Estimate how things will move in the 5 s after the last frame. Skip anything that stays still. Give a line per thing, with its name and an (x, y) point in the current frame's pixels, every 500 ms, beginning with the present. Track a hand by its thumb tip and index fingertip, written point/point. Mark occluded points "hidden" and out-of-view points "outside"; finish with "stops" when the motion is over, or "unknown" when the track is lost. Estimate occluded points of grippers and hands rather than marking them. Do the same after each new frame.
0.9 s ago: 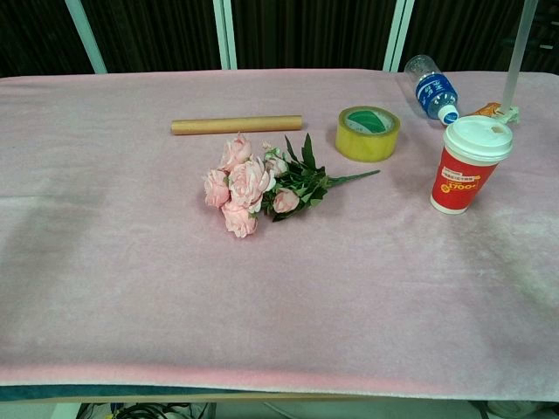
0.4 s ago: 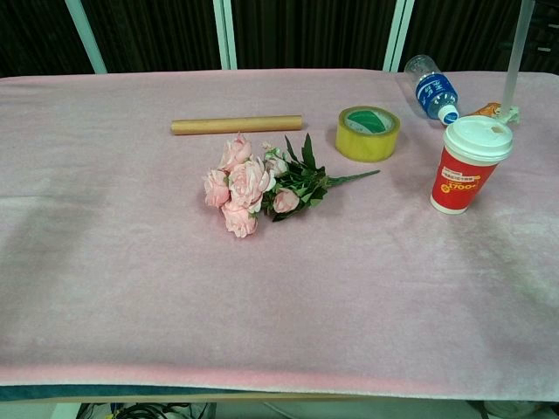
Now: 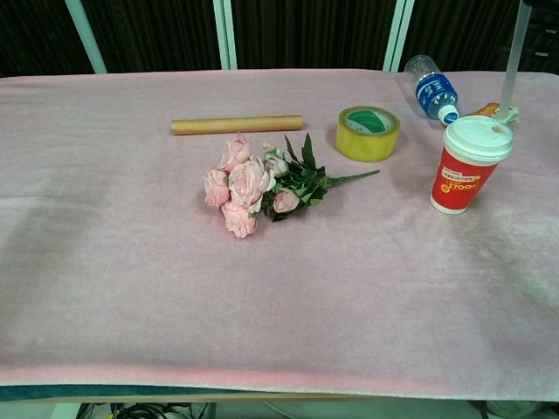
translucent drinking straw: (517, 42) (514, 47) (512, 54) (513, 57) (513, 63) (511, 71) (508, 79) (505, 98) (495, 126) (492, 138) (492, 138)
black robot hand: (526, 0)/(523, 0) (523, 4)/(521, 0) (520, 11)/(518, 6) (520, 14)/(518, 9) (521, 22)/(519, 17) (520, 30)/(518, 25) (517, 39)/(515, 33) (515, 52)/(516, 42) (509, 63)/(517, 43) outside outside

